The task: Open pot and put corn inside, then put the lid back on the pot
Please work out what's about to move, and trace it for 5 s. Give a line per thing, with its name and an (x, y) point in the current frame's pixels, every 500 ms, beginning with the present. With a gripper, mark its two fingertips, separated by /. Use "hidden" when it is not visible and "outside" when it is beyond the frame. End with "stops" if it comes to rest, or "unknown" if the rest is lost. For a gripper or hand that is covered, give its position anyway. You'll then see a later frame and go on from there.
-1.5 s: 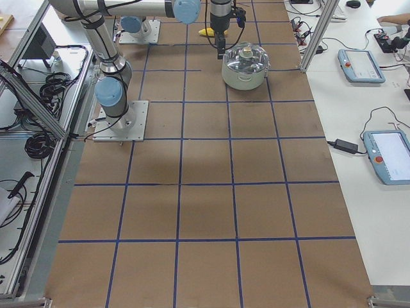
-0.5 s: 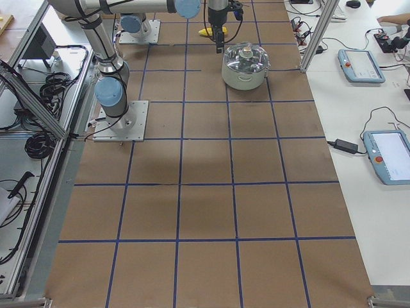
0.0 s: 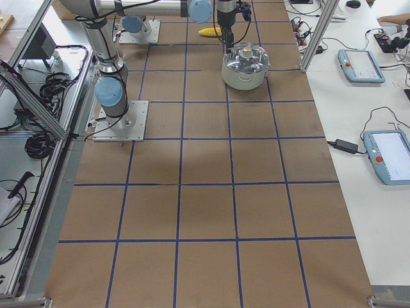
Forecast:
robot's left gripper: outside outside/(210, 5) (213, 9)/(213, 16) (217, 16)/(217, 24) (219, 19)/(219, 27) (219, 20)/(219, 28) (218, 22)/(218, 30) (217, 25)/(216, 33) (217, 26)/(216, 34) (216, 29)/(216, 34) (217, 26)/(217, 28)
robot's right gripper: (224, 41)/(229, 53) (237, 38)/(242, 49) (244, 42)/(249, 52) (246, 45)/(250, 53) (248, 46)/(252, 54) stops

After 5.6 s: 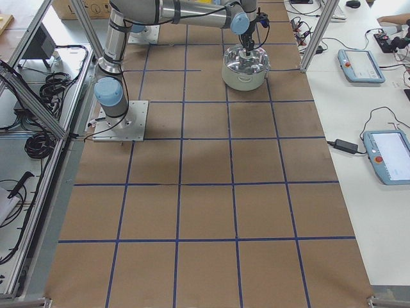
glass pot lid: (246, 58) (247, 55) (245, 55) (242, 55) (239, 55) (230, 57) (225, 60) (228, 62) stops
yellow corn cob: (206, 1) hidden hidden hidden hidden (234, 24) (237, 28) (242, 35) (247, 44) (245, 60) (245, 65)
robot's left gripper: outside outside outside outside outside (228, 12)/(228, 13) (241, 28)/(242, 30) (246, 37)/(247, 38) (247, 39)/(250, 43) (247, 33)/(252, 41) (250, 18)/(251, 27)
robot's right gripper: (245, 50)/(248, 55) (246, 47)/(249, 52) (254, 41)/(257, 46) (256, 45)/(258, 52) (243, 44)/(244, 51) (232, 49)/(233, 56) (223, 48)/(224, 56) (224, 48)/(225, 55) (231, 51)/(233, 58) stops

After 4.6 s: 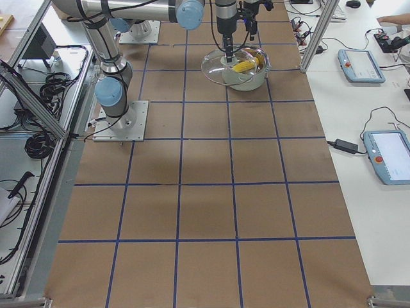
glass pot lid: (228, 66) (232, 62) (237, 61) (240, 60) (243, 59) (244, 59) stops
robot's left gripper: (248, 30)/(252, 38) (248, 11)/(249, 19) outside outside stops
robot's right gripper: (229, 55)/(230, 62) (231, 52)/(232, 58) (234, 50)/(236, 57) (239, 51)/(240, 57) (242, 51)/(243, 57) (244, 48)/(245, 54) (244, 49)/(245, 54) (245, 47)/(247, 53) (246, 48)/(247, 53) (246, 49)/(248, 54) (247, 43)/(250, 53)

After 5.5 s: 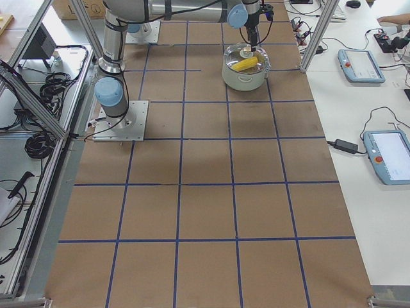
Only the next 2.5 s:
robot's right gripper: (250, 41)/(253, 51) (246, 45)/(249, 56) (231, 43)/(233, 56) (219, 42)/(220, 55) (215, 43)/(215, 57) (216, 45)/(216, 58)

